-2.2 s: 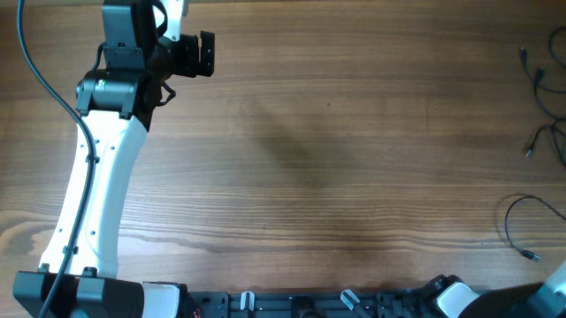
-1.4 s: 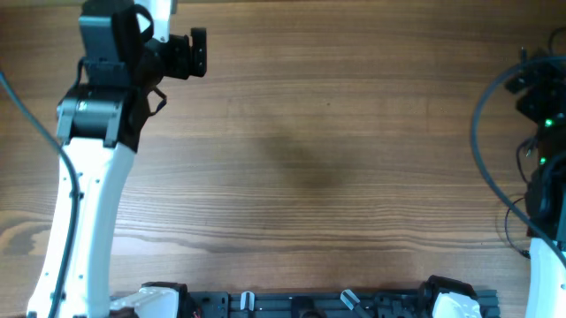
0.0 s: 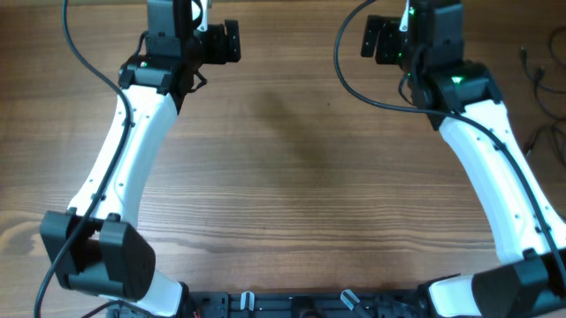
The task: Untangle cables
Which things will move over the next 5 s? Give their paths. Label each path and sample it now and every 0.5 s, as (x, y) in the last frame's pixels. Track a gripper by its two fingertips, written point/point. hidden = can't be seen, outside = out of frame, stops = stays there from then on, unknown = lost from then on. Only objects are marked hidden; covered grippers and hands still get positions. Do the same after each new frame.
robot's left gripper: (193, 29)/(237, 31) (194, 36)/(238, 37) (193, 36)/(238, 37) (191, 36)/(237, 38) (175, 39)/(223, 42) (175, 39)/(222, 42) (175, 39)/(222, 42) (178, 42)/(225, 45) (178, 70)/(224, 68) (156, 100)/(204, 94) (146, 150)/(191, 142)
robot's right gripper: (370, 24)/(422, 26) (357, 41)/(403, 42) (356, 39)/(402, 40) (356, 40)/(402, 41) (358, 37)/(405, 38) stops

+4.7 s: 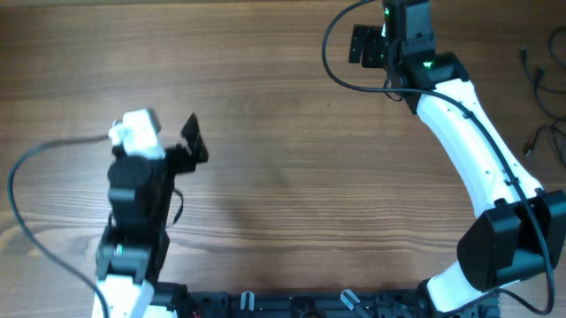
robot's left gripper: (145, 126)/(192, 118) (144, 155)/(189, 147) (146, 166)/(190, 160) (146, 169)/(190, 163) (148, 170)/(191, 164) (149, 166)/(192, 162) (154, 171)/(196, 166) (153, 171)/(195, 166) stops

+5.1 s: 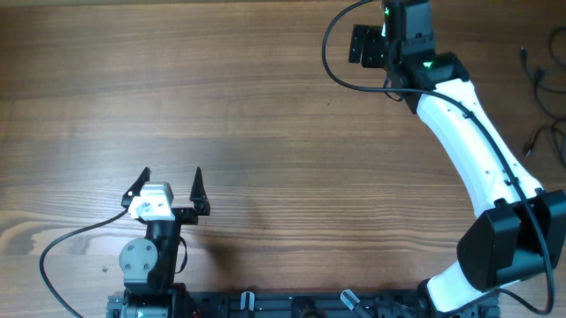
robot's right gripper: (358, 36)/(405, 38) (358, 36)/(405, 38) (358, 36)/(405, 38) (362, 26)/(410, 28) (387, 0)/outside (425, 54)/(486, 53) (435, 116)/(493, 120) (428, 139)/(482, 144) (424, 148)/(476, 151) (418, 154)/(469, 155) (422, 155)/(474, 156)

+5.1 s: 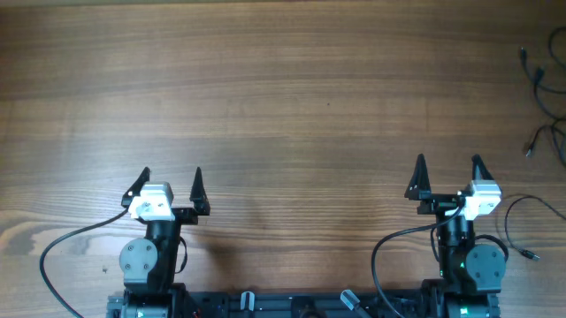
robot's right gripper: (422, 155)/(473, 156) (416, 157)/(466, 157) (406, 163)/(456, 159) stops

